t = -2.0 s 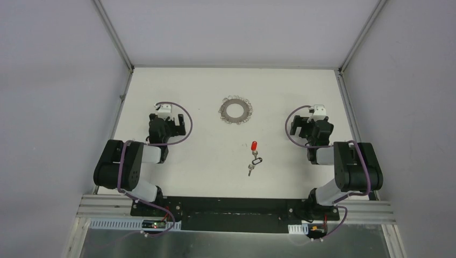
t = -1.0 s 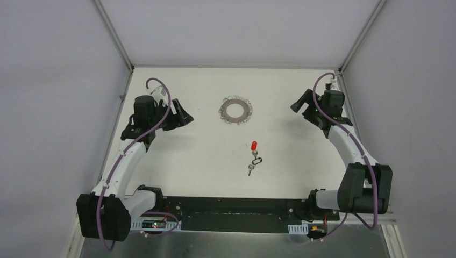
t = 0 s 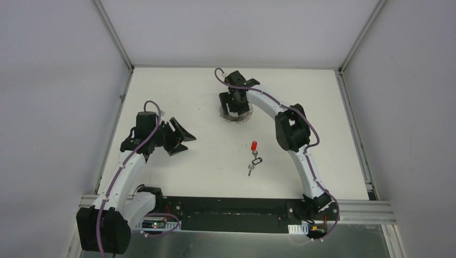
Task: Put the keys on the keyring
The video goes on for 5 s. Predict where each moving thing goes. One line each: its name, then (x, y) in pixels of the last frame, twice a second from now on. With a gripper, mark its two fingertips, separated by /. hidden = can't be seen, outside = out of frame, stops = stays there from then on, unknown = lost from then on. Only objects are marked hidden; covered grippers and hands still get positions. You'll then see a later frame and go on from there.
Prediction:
metal disc with small keyrings: (236, 109) (233, 119) (222, 148) (221, 148) (220, 148) (219, 147) (218, 147) (217, 146) (216, 147) (215, 153) (215, 159)
robot's left gripper: (186, 148)/(194, 140) (190, 147)/(197, 139) (188, 145)/(196, 137) (189, 150)/(197, 144) (198, 156)/(203, 153) (204, 162)/(207, 159) (205, 167)/(210, 164) (201, 154)/(206, 152) (200, 154)/(201, 154) (193, 165)/(200, 162) (190, 164)/(198, 161)
robot's right gripper: (225, 117)/(238, 115) (217, 127)/(228, 125) (208, 156)/(221, 154) (226, 148)/(239, 149) (233, 155)/(246, 157) (222, 142)/(234, 143) (226, 144)/(241, 145) (227, 150)/(239, 152) (229, 144)/(231, 144) (225, 142)/(237, 141) (231, 152)/(241, 152)

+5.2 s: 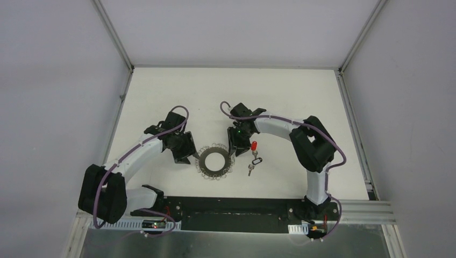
robot's left gripper: (189, 163)/(197, 161) (198, 170)/(201, 169) (189, 165)/(196, 163) (186, 163)/(193, 161) (185, 164)/(193, 162) (185, 164)/(193, 162) (186, 159)/(194, 157) stops
robot's right gripper: (229, 155)/(235, 156) (222, 144)/(223, 144) (222, 143)/(230, 142) (220, 139)/(223, 139) (220, 143)/(222, 143) (219, 143)/(220, 143) (220, 142)/(220, 142) (219, 141)/(223, 141) (221, 145)/(225, 146) stops

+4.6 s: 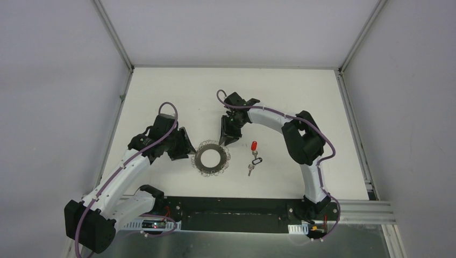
robot's left gripper: (187, 156)/(194, 154) (187, 157)/(194, 155) (187, 156)/(194, 155) (186, 157)/(194, 156) (186, 157)/(194, 156) (186, 158)/(194, 156) (190, 158)/(197, 156) (206, 148)/(211, 146) (216, 142)/(220, 141) (218, 145)/(221, 145) (219, 148)/(220, 147)
robot's right gripper: (220, 144)/(224, 145) (218, 145)/(220, 146) (217, 145)/(221, 146) (220, 148)/(224, 148) (215, 137)/(219, 138) (224, 146)/(228, 146) (222, 146)/(225, 146) (230, 145)/(233, 145) (236, 148)/(240, 149) stops

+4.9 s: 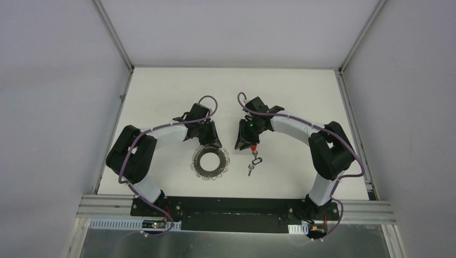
robot's right gripper: (236, 148)/(239, 149) (235, 148)/(239, 149) (235, 148)/(239, 149) (235, 148)/(238, 149) (235, 148)/(239, 149) (235, 149)/(239, 150) (235, 149)/(239, 150) (235, 149)/(239, 150) (235, 149)/(240, 150) (234, 139)/(245, 139) (238, 137)/(249, 139)

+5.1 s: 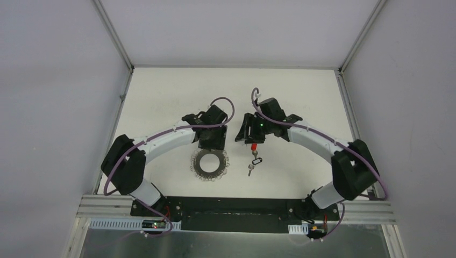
metal disc with small keyrings: (209, 163) (209, 163) (209, 163) (208, 163) (208, 163) (208, 163) (208, 163) (209, 160) (212, 151) (216, 143) (227, 152)
robot's left gripper: (209, 149)/(220, 151) (191, 147)/(205, 146) (198, 145)/(210, 144) (199, 146)/(210, 144) (199, 146)/(210, 144) (200, 146)/(211, 145) (200, 147)/(211, 145) (200, 147)/(211, 145) (200, 146)/(211, 145) (196, 136)/(207, 139) (206, 132)/(212, 140)
robot's right gripper: (236, 140)/(244, 142) (223, 143)/(227, 144) (222, 150)/(224, 151) (220, 149)/(222, 150) (218, 147)/(222, 148) (219, 148)/(223, 148) (220, 146)/(221, 146) (219, 148)/(220, 148) (219, 148)/(219, 148) (217, 134)/(217, 134) (225, 136)/(225, 136)

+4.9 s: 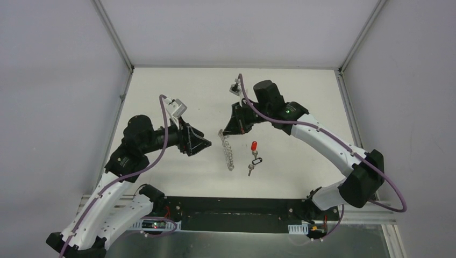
metal disc with small keyrings: (227, 150) (226, 159) (227, 164) (235, 163) (228, 167) (222, 164) (221, 161) (220, 162) (219, 164) stops
robot's left gripper: (203, 133)/(210, 141) (220, 138)/(222, 146) (224, 141)/(226, 149) (229, 148)/(229, 150) (224, 152)/(224, 152) (217, 152)/(217, 152) (216, 149)/(216, 149) (216, 151)/(216, 151) stops
robot's right gripper: (223, 133)/(223, 133) (226, 144)/(226, 144) (228, 149)/(228, 149) (227, 149)/(227, 149) (228, 153)/(230, 137) (230, 152)/(230, 136) (218, 158)/(217, 148) (216, 153)/(216, 150) (216, 157)/(216, 144) (219, 151)/(219, 137) (213, 152)/(213, 142)

